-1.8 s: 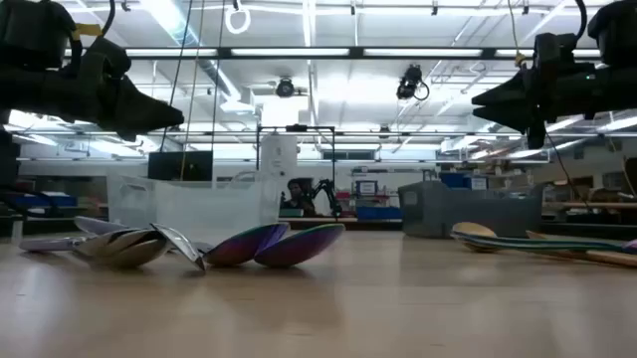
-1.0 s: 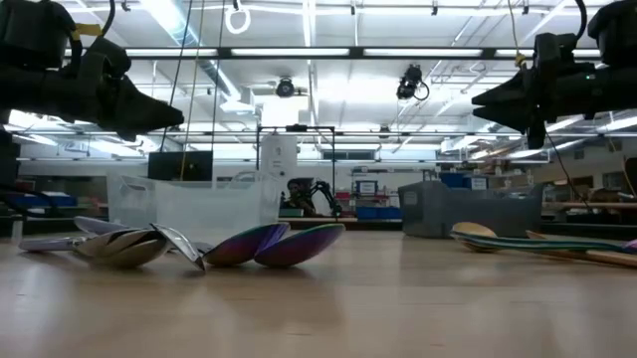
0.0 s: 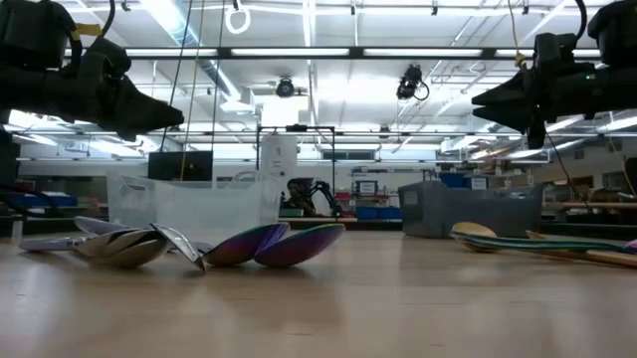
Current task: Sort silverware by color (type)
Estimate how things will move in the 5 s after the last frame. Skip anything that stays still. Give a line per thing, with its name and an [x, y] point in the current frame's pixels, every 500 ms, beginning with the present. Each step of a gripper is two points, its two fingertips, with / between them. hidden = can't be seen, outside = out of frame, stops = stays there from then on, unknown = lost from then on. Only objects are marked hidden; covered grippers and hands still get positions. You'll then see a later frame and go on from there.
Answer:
robot's left gripper: [181, 121]/[180, 117] [182, 121]/[180, 117] [182, 116]/[182, 107] [182, 112]/[184, 103] [175, 68]/[169, 56] [181, 83]/[175, 72] [191, 108]/[183, 89] [193, 101]/[184, 82] stops
robot's right gripper: [471, 104]/[472, 114] [471, 104]/[472, 114] [471, 104]/[472, 114] [473, 77]/[472, 89] [460, 88]/[460, 100] [436, 108]/[436, 118] [480, 147]/[473, 154] [567, 204]/[553, 209] [597, 241]/[579, 240] [598, 244]/[584, 242] [582, 228]/[573, 224]

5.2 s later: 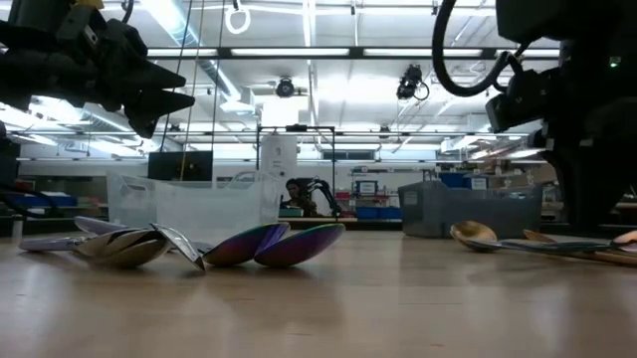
gold spoon: [583, 250] [583, 250] [563, 240] [521, 205] [494, 170] [475, 168] [460, 167] hidden hidden hidden hidden
robot's left gripper: [193, 101]/[184, 83] [193, 101]/[184, 83] [192, 102]/[183, 84] [195, 95]/[187, 79] [196, 97]/[188, 81] [196, 97]/[188, 81] [195, 99]/[188, 84] [195, 100]/[188, 84] [195, 100]/[188, 84] [195, 100]/[187, 84] [191, 118]/[184, 102]
robot's right gripper: [585, 230]/[576, 226] [598, 263]/[585, 258] [577, 259]/[576, 259] [493, 209]/[493, 209] [467, 146]/[467, 146] [453, 155]/[453, 155] [441, 175]/[440, 175] [455, 199]/[455, 199] [456, 205]/[456, 204] [445, 174]/[445, 174] [439, 146]/[437, 148]

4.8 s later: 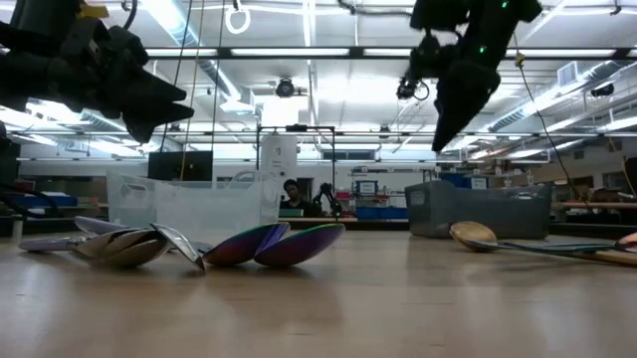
iridescent spoon: [282, 246] [282, 246] [282, 246] [282, 246] [282, 246] [282, 246] [282, 246] [282, 246] [282, 246] [287, 245] [295, 238]
robot's left gripper: [192, 113]/[185, 97] [194, 114]/[187, 97] [200, 112]/[187, 92] [214, 118]/[196, 99] [219, 145]/[196, 128] [238, 199]/[210, 192] [252, 237]/[221, 236] [259, 190]/[229, 190] [257, 242]/[227, 247] [250, 259]/[237, 261] [269, 238]/[266, 239]
robot's right gripper: [436, 149]/[435, 149] [459, 163]/[454, 166] [487, 158]/[478, 160] [536, 140]/[528, 141] [541, 144]/[532, 146] [518, 137]/[513, 138] [513, 135]/[508, 136] [509, 134]/[504, 135] [502, 131]/[498, 132] [497, 129]/[494, 130] [493, 124]/[489, 126]

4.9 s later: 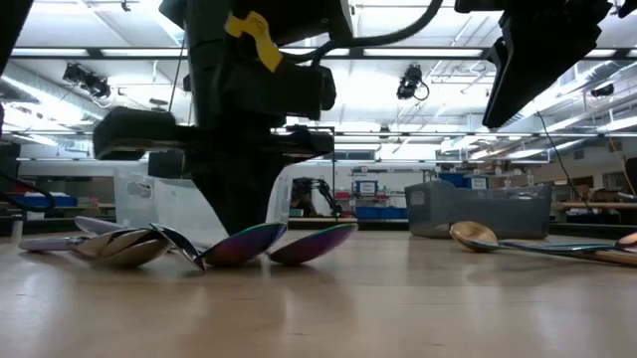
iridescent spoon: [298, 245] [287, 209] [276, 174] [266, 138] [250, 171] [232, 176] [208, 196] [213, 204] [218, 212] [223, 221] [223, 221]
robot's left gripper: [254, 251]/[251, 252] [305, 152]/[303, 152] [276, 111]/[275, 110] [240, 149]/[238, 149] [228, 176]/[226, 177] [219, 173]/[218, 174] [201, 195]/[199, 196] [213, 188]/[212, 189] [221, 197]/[216, 199] [229, 173]/[211, 180] [240, 138]/[215, 137]
robot's right gripper: [492, 125]/[489, 127] [513, 127]/[509, 127] [476, 118]/[475, 118] [435, 133]/[437, 133] [431, 135]/[433, 136] [431, 135]/[433, 136] [427, 133]/[429, 134] stops

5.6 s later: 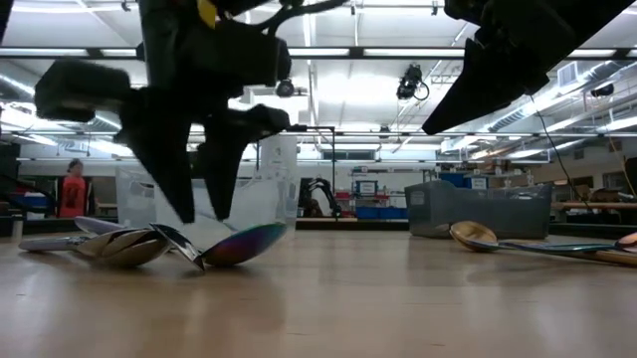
iridescent spoon: [230, 246] [228, 246] [227, 247] [251, 232] [245, 179] [237, 106] [229, 59] [225, 73] [222, 88] [221, 105] [223, 132]
gold spoon: [110, 245] [93, 247] [53, 253] stops
silver spoon: [111, 231] [93, 230] [88, 233] stops
silver utensil: [62, 244] [43, 246] [20, 247] stops
robot's left gripper: [220, 221]/[188, 226] [192, 265]/[172, 269] [193, 257]/[189, 258] [207, 238]/[204, 239] [207, 186]/[204, 186] [205, 115]/[202, 114] [205, 82]/[202, 82] [204, 83]/[202, 83] [202, 85]/[200, 85] [200, 117]/[198, 117] [214, 128]/[213, 128]

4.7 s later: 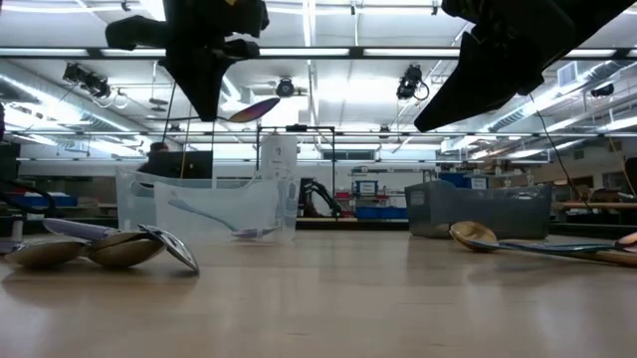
iridescent spoon: [223, 114] [223, 144] [224, 169] [221, 188] [221, 202] [222, 214] stops
robot's left gripper: [210, 121]/[208, 121] [208, 145]/[206, 145] [208, 163]/[206, 164] [210, 187]/[208, 187] [216, 195]/[214, 195] [219, 197]/[213, 198] [220, 182]/[206, 185] [204, 155]/[186, 154] [178, 149]/[156, 145] [181, 141]/[146, 138] [161, 189]/[114, 190]

